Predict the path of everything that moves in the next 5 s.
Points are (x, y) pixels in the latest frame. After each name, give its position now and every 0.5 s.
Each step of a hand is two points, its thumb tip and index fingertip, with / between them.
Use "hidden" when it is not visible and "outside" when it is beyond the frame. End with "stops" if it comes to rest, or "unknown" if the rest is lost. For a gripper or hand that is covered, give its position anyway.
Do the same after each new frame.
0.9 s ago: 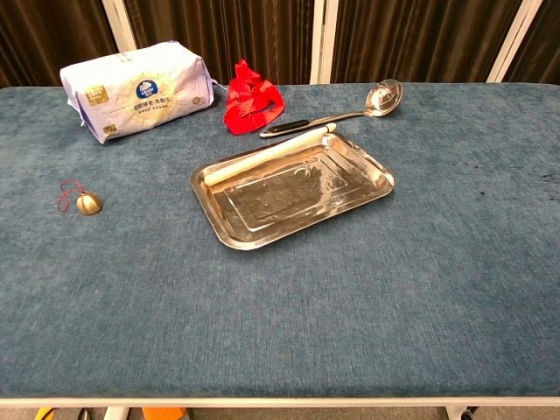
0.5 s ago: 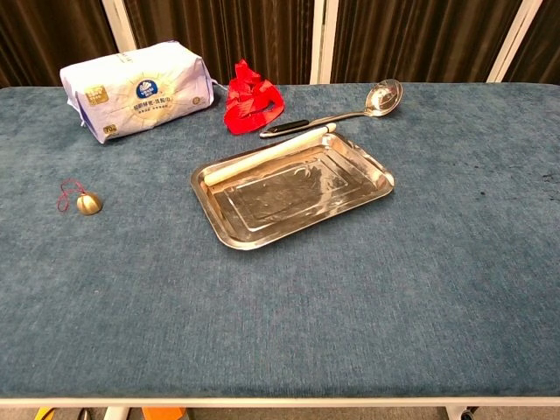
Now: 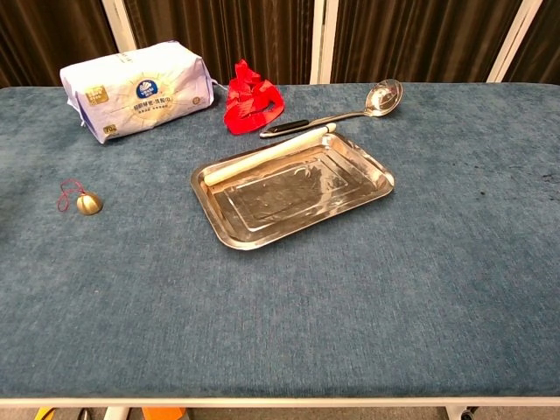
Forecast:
small brass bell with red cord: (88, 203) (88, 203) (88, 203) (88, 203) (88, 203) (88, 203) (89, 204) (88, 203) (81, 168) (75, 151) (75, 176)
robot hand: outside (55, 208)/(83, 140) (72, 206)/(89, 170) (84, 198)/(93, 181) (87, 196)/(91, 187) (86, 194)/(88, 190) (85, 196)/(85, 191) (84, 194)/(83, 191) (77, 159)/(74, 155) (68, 142)/(65, 137) (70, 167)/(68, 164)

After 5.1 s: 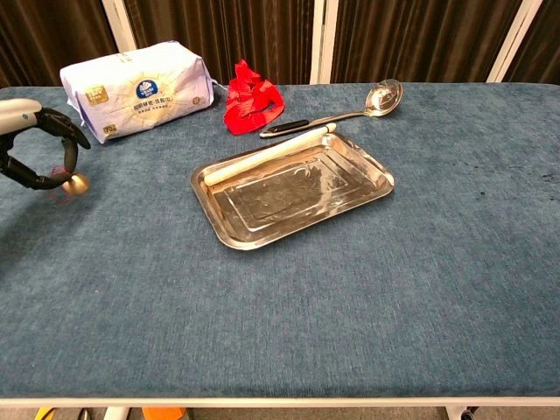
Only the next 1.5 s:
small brass bell with red cord: (75, 184) (74, 201) stops
robot hand: (71, 175)/(69, 171) (72, 192)/(80, 178) (73, 189)/(95, 160) outside

